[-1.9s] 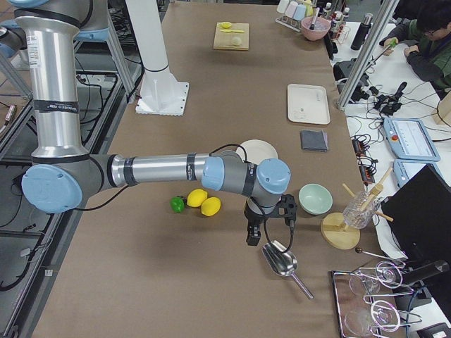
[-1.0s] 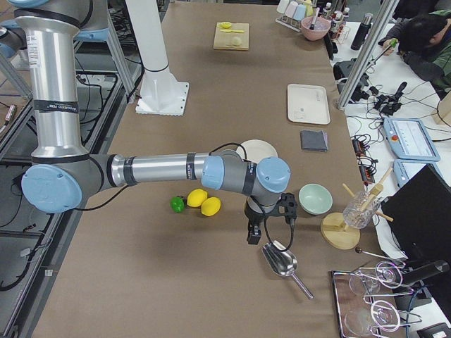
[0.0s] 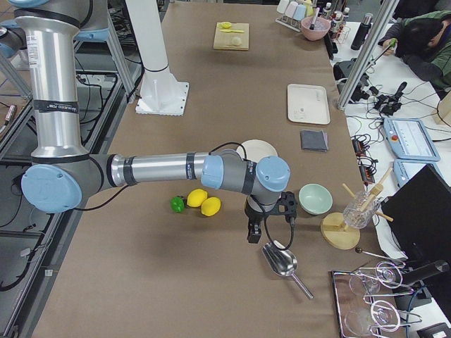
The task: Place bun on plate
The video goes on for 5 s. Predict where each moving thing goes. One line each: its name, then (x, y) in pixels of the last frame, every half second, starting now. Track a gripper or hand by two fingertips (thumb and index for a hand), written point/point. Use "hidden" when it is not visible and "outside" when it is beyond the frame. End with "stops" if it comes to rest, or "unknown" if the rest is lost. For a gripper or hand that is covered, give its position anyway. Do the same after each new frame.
robot's right gripper: (250, 212)/(250, 238) (256, 208)/(259, 233) (257, 207)/(260, 231) (250, 210)/(253, 235) (255, 196)/(259, 220) (259, 183)/(261, 205) (261, 175)/(262, 195) (256, 166)/(258, 184) (252, 167)/(254, 182) (253, 174)/(253, 176) (257, 166)/(257, 167)

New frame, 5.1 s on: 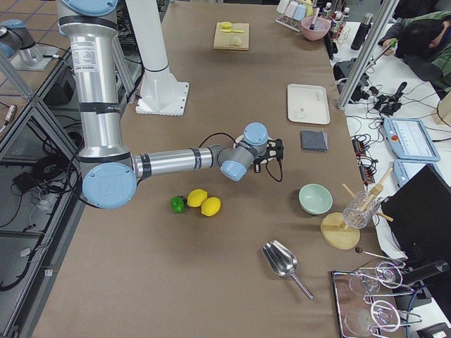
round cream plate: (254, 149) (255, 116) (249, 103) (242, 92) stops
robot's left gripper: outside outside outside outside outside outside/(264, 4) (257, 21)/(255, 26) (246, 29)/(243, 35) (241, 32)/(237, 38) stops
robot's right gripper: (257, 163)/(257, 164) (257, 131)/(257, 132) (245, 109)/(245, 110) (240, 102)/(240, 102) (244, 103)/(244, 104) (250, 97)/(248, 110) (261, 107)/(259, 123) (262, 115)/(261, 132) stops

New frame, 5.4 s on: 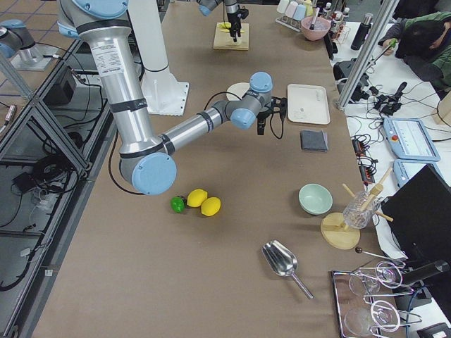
pale bun: (237, 41) (241, 39) (244, 37) (248, 35) (250, 50) (251, 65) (243, 80) (240, 86) (237, 92) stops
hand on the right: outside outside outside outside outside outside (407, 40)/(402, 44) (400, 44)/(394, 48) (393, 48)/(386, 51) (391, 49)/(385, 51) (390, 49)/(383, 51)
robot's left gripper: (238, 36)/(234, 41) (237, 39)/(236, 41) (238, 38)/(237, 39) (249, 35)/(248, 35) (262, 44)/(262, 44) (254, 64)/(254, 64) (243, 78)/(243, 81) (235, 87)/(235, 90) (236, 88)/(235, 92) (255, 69)/(255, 75) (274, 39)/(273, 48)
robot's right gripper: (263, 117)/(261, 133) (263, 116)/(261, 133) (263, 116)/(262, 133) (263, 116)/(261, 133) (263, 117)/(262, 134) (264, 119)/(262, 136) (265, 121)/(263, 138) (264, 124)/(262, 141) (264, 124)/(262, 141) (267, 129)/(266, 146) (270, 162)/(270, 181)

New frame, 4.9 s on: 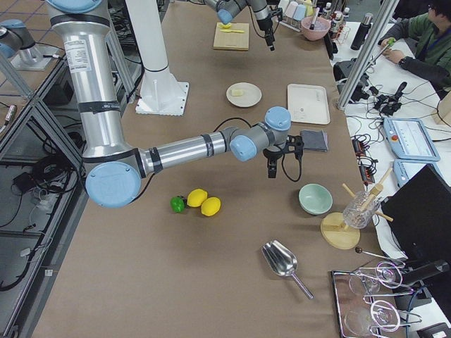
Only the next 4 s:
robot's left gripper: (272, 42)/(271, 51) (280, 19)/(279, 29) outside/(275, 8) outside/(266, 2) outside/(259, 1) stops
robot's right gripper: (270, 157)/(271, 175) (265, 198)/(264, 220) (266, 217)/(262, 241) (273, 214)/(268, 238) (266, 214)/(263, 240) (253, 225)/(250, 251) (257, 224)/(253, 250) (260, 223)/(257, 248) (260, 223)/(257, 248)

